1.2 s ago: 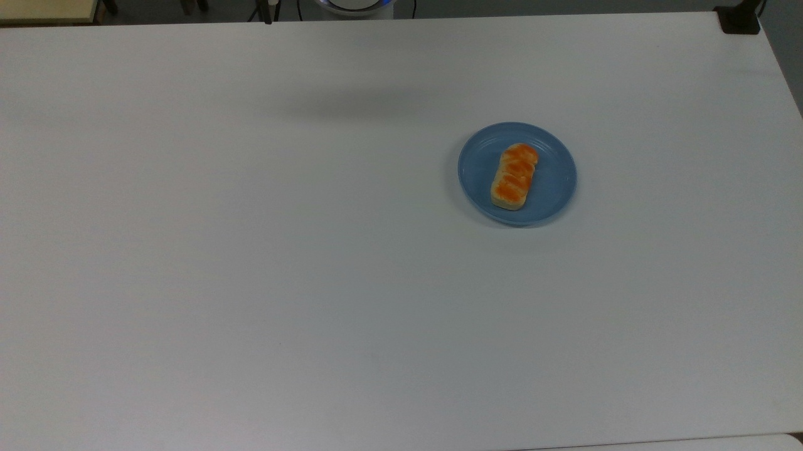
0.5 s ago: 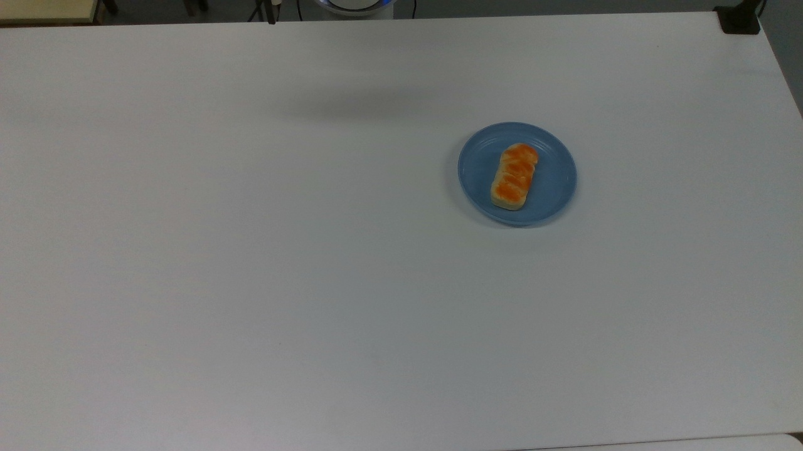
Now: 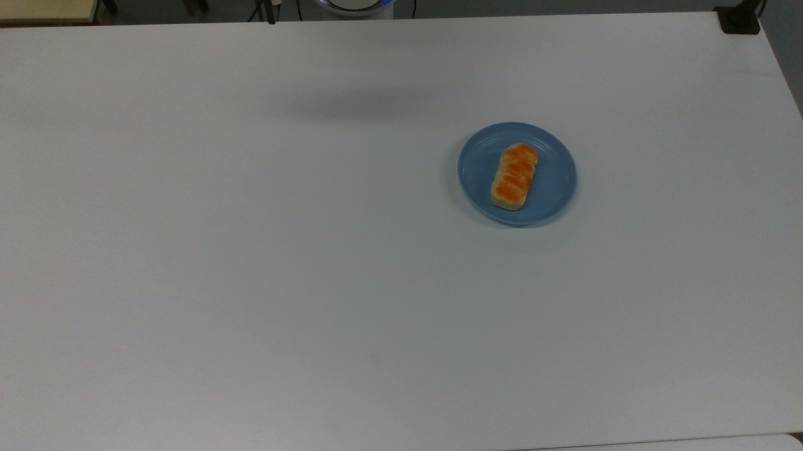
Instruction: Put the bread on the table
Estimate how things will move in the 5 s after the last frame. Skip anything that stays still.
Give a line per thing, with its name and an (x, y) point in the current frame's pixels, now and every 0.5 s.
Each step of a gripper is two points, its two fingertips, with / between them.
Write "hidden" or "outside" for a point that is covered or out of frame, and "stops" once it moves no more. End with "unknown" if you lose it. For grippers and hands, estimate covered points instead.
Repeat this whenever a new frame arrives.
toasted bread roll: (514, 177) (514, 177) (514, 177) (514, 177) (514, 177) (514, 177) (514, 177) (517, 179) (450, 167) (369, 154) (249, 154)
gripper: (200, 11)/(272, 25) (211, 19)/(283, 31) (238, 37)/(310, 47) (300, 64)/(369, 63) (418, 117)/(482, 121) (492, 162)/(549, 175) (502, 189)/(554, 208) (508, 210)/(537, 221) (508, 197)/(518, 200) (367, 175)/(378, 176) (245, 164)/(255, 164)

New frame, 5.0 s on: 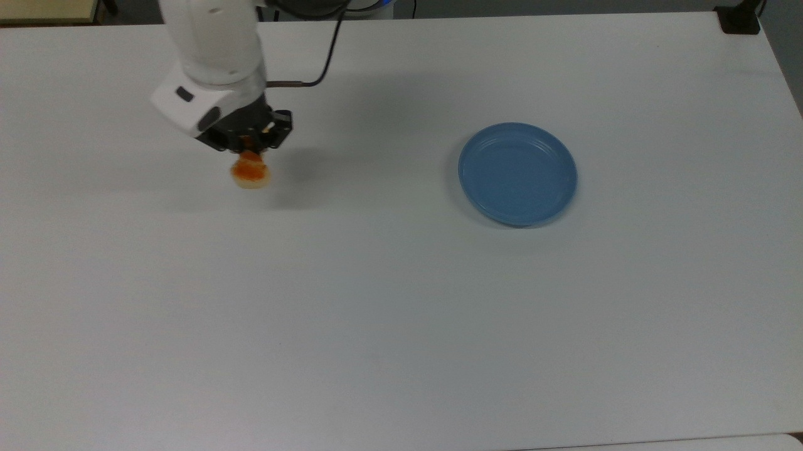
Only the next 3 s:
toasted bread roll: (248, 154) (193, 169) (197, 185) stops
gripper: (245, 164)/(255, 164) (191, 173)/(200, 173) (192, 193)/(204, 193) (160, 179)/(211, 180) (144, 100)/(205, 104) outside outside

